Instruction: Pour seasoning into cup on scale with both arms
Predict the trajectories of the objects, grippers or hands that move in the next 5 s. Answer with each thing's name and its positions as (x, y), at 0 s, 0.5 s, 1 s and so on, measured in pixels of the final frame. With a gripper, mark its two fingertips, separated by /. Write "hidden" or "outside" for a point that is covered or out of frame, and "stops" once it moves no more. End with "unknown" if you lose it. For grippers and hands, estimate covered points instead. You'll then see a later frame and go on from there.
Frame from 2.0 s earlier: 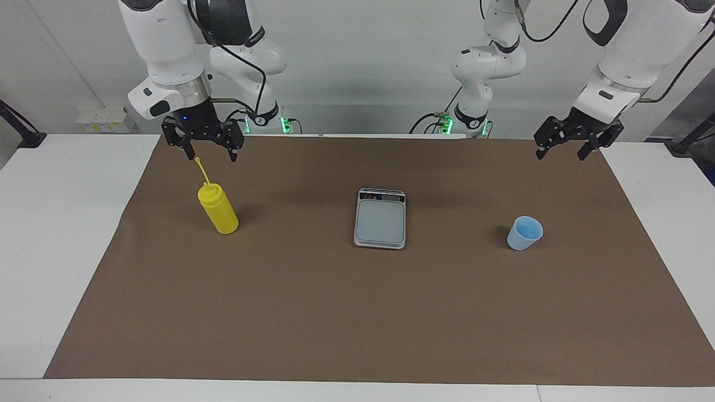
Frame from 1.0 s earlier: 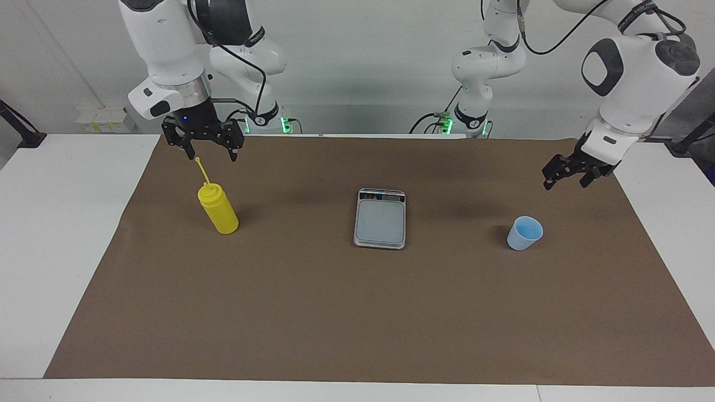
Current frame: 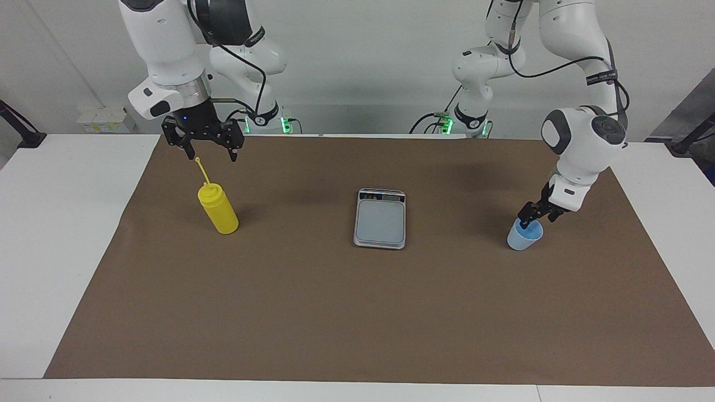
light blue cup: (524, 233) (522, 232) (520, 226) (495, 209) (427, 200) (385, 206) (379, 211) stops
robot's left gripper: (526, 227)/(552, 220) (527, 232)/(540, 228) (536, 227)/(537, 227) (511, 210)/(512, 210) (435, 199)/(436, 199) (393, 209)/(394, 208) (388, 213)/(390, 213) (379, 216)/(402, 214) (430, 211)/(463, 208) (484, 201)/(521, 201) (532, 182)/(570, 184)
robot's right gripper: (194, 156)/(233, 158) (194, 156)/(233, 158) (194, 156)/(233, 158) (194, 156)/(233, 158) (194, 156)/(233, 158) (194, 156)/(233, 158) (194, 156)/(233, 158) (194, 156)/(233, 158) (194, 156)/(233, 158) (187, 155)/(226, 158) (167, 150)/(204, 156)

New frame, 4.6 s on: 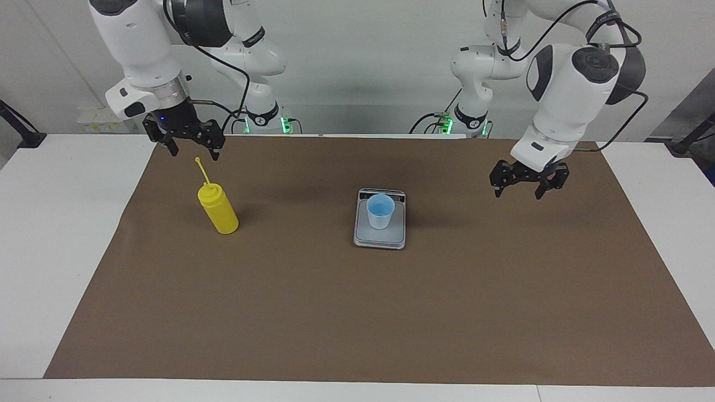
yellow squeeze bottle: (218, 208) (218, 208) (218, 208) (218, 208) (218, 208) (218, 208) (218, 208) (219, 209) (221, 211) (244, 215) (280, 218)
robot's left gripper: (500, 195)/(538, 196) (538, 178)/(576, 179) (549, 156)/(589, 159) (547, 157)/(587, 160) stops
robot's right gripper: (177, 153)/(215, 157) (165, 150)/(201, 156) (146, 150)/(166, 167) (146, 164)/(149, 187) (170, 179)/(171, 203) (191, 187)/(189, 213) (206, 192)/(203, 218) (219, 196)/(217, 222) (226, 206)/(223, 224) (247, 211)/(244, 227) (284, 215)/(283, 232)

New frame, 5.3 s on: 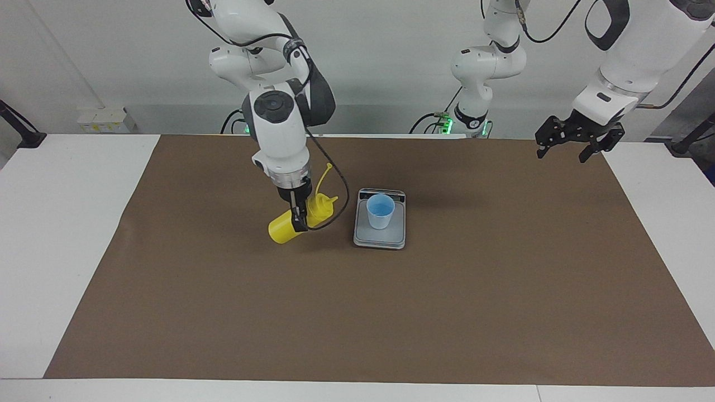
yellow squeeze bottle: (302, 219) (318, 219) (333, 224) (335, 224) (336, 222) (337, 220) (322, 215) (305, 210) (290, 211) (267, 215) (246, 219)
robot's right gripper: (303, 214)/(303, 230) (319, 214)/(323, 228) (331, 222)/(339, 234) (332, 224)/(344, 234) (332, 221)/(346, 231) (334, 219)/(348, 229) (323, 217)/(334, 227) (303, 206)/(305, 220) (297, 206)/(296, 223) (267, 213)/(263, 231) (251, 214)/(248, 231)

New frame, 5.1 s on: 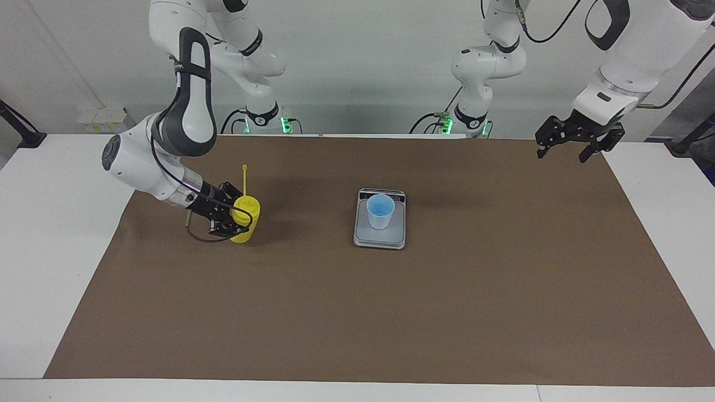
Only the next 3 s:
robot's right gripper: (249, 214)/(246, 231) (245, 210)/(243, 229) (232, 201)/(228, 228) (213, 189)/(216, 213) (223, 185)/(249, 197) (208, 168)/(243, 176) (200, 148)/(238, 154)

